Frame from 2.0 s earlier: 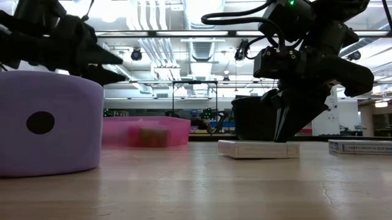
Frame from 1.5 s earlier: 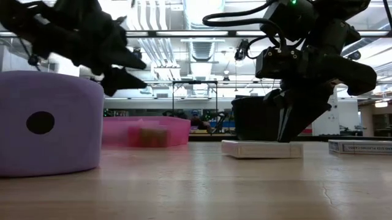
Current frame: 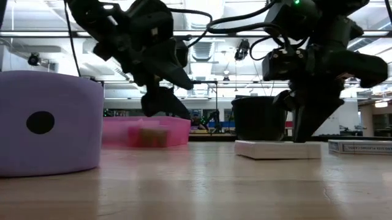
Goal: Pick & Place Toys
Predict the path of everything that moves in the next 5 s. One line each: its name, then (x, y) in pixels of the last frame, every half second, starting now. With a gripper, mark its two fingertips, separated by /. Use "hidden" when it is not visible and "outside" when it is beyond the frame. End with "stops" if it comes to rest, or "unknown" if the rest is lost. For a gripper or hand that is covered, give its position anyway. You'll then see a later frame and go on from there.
white and orange card box: (278, 150) (295, 149) (292, 148) (291, 148) (291, 148) (291, 148) (298, 123) (262, 148) (260, 148) (257, 147) (256, 147)
robot's left gripper: (187, 114)/(190, 88) (190, 115)/(192, 90) (190, 115)/(192, 91) (190, 115)/(192, 91) (190, 115)/(192, 91) (190, 115)/(192, 91) (196, 109)/(198, 84) (230, 113)/(237, 82) (222, 139)/(234, 111) (219, 144)/(233, 119) (219, 146)/(235, 123)
robot's right gripper: (309, 157)/(309, 157) (315, 143)/(315, 143) (307, 129)/(307, 129) (317, 140)/(317, 140) (315, 136)/(315, 136) (316, 143)/(316, 143) (322, 152)/(321, 152) (319, 154)/(319, 154) (296, 134)/(296, 134) (294, 143)/(294, 143) (295, 149)/(295, 149)

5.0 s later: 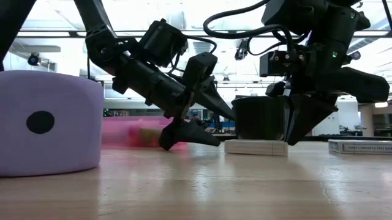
robot's left gripper: (219, 146)/(235, 123) (219, 152)/(237, 132) (228, 156)/(247, 137) (228, 156)/(247, 137) (229, 155)/(249, 136) (227, 158)/(248, 139) (230, 158)/(250, 138) (229, 158)/(249, 140) (229, 158)/(249, 140) (228, 160)/(248, 141) (225, 162)/(245, 143)
robot's right gripper: (295, 149)/(295, 149) (306, 156)/(306, 156) (303, 152)/(303, 152) (286, 140)/(286, 140) (292, 154)/(292, 154) (301, 161)/(301, 161) (304, 163)/(304, 163) (293, 140)/(293, 140) (287, 146)/(287, 146) (299, 165)/(299, 165) (318, 176)/(318, 176)

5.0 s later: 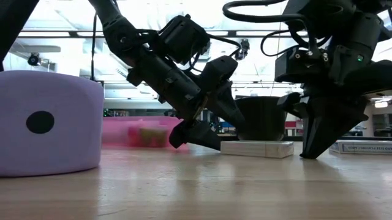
white and orange card box: (257, 149) (255, 149) (254, 149) (252, 149) (250, 148) (243, 147) (244, 144) (244, 141) (247, 129) (247, 111) (241, 98)
robot's left gripper: (225, 162)/(245, 143) (225, 163)/(244, 145) (220, 164)/(238, 149) (202, 157)/(219, 148) (204, 156)/(221, 146) (209, 155)/(227, 142) (213, 159)/(232, 142) (221, 163)/(235, 147) (224, 145)/(227, 140) (234, 120)/(235, 116) (232, 109)/(234, 107)
robot's right gripper: (318, 176)/(318, 176) (299, 134)/(299, 134) (293, 149)/(293, 149) (291, 140)/(291, 140) (280, 143)/(280, 143) (279, 158)/(279, 158) (283, 162)/(283, 162) (289, 167)/(289, 167) (277, 132)/(277, 132) (287, 52)/(287, 52) (298, 42)/(298, 42)

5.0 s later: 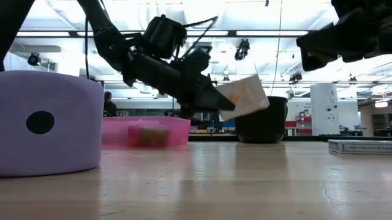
white and orange card box: (241, 98) (214, 66) (186, 35) (188, 9) (308, 6) (352, 9) (309, 35) (282, 46) (281, 44) (281, 40) hidden
robot's left gripper: (232, 109)/(234, 107) (182, 74)/(180, 69) (115, 50)/(110, 44) (170, 22)/(169, 17) (279, 23)/(283, 16) outside (282, 42)/(287, 38) (263, 65)/(267, 63) (266, 58)/(270, 56) (266, 61)/(271, 58) (245, 56)/(256, 43)
robot's right gripper: (298, 42)/(298, 42) (296, 61)/(296, 61) (287, 58)/(286, 58) (285, 29)/(285, 29) outside outside (321, 28)/(321, 28) (320, 24)/(295, 40) (298, 35)/(281, 47) (276, 47)/(273, 48) (307, 28)/(302, 31)

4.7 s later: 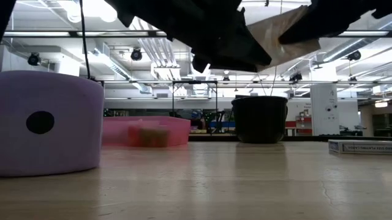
blue and white playing card box: (369, 147) (369, 147) (369, 147) (369, 147) (369, 147) (369, 147) (369, 147) (369, 147) (369, 147) (369, 147) (357, 147)
robot's left gripper: (261, 65)/(271, 59) (232, 55)/(241, 40) (228, 55)/(237, 39) (228, 55)/(237, 39) (227, 57)/(236, 41) stops
robot's right gripper: (280, 42)/(277, 43) (346, 11)/(339, 15) outside outside outside outside (381, 33)/(356, 42) (370, 73)/(370, 73) (381, 111)/(381, 111) (370, 126)/(370, 126) (367, 148)/(367, 148)

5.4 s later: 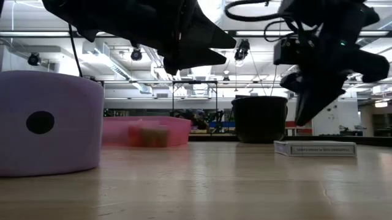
blue and white playing card box: (315, 149) (315, 149) (302, 149) (286, 149) (260, 149) (259, 149) (258, 150) (257, 150) (253, 150) (248, 150) (245, 150)
robot's left gripper: (227, 59)/(236, 43) (223, 69)/(232, 56) (218, 81)/(227, 70) (198, 112)/(208, 107) (195, 137)/(203, 133) (205, 140)/(214, 132) (222, 145)/(234, 138) (223, 144)/(234, 137) (224, 144)/(234, 137) (222, 144)/(234, 137) (232, 128)/(241, 124)
robot's right gripper: (301, 125)/(301, 125) (298, 119)/(298, 119) (349, 148)/(349, 148) (298, 147)/(298, 147) (281, 141)/(281, 141) (286, 144)/(286, 144) (272, 135)/(272, 135) (269, 128)/(266, 128) (280, 129)/(268, 134) (278, 149)/(268, 155) (266, 141)/(260, 146)

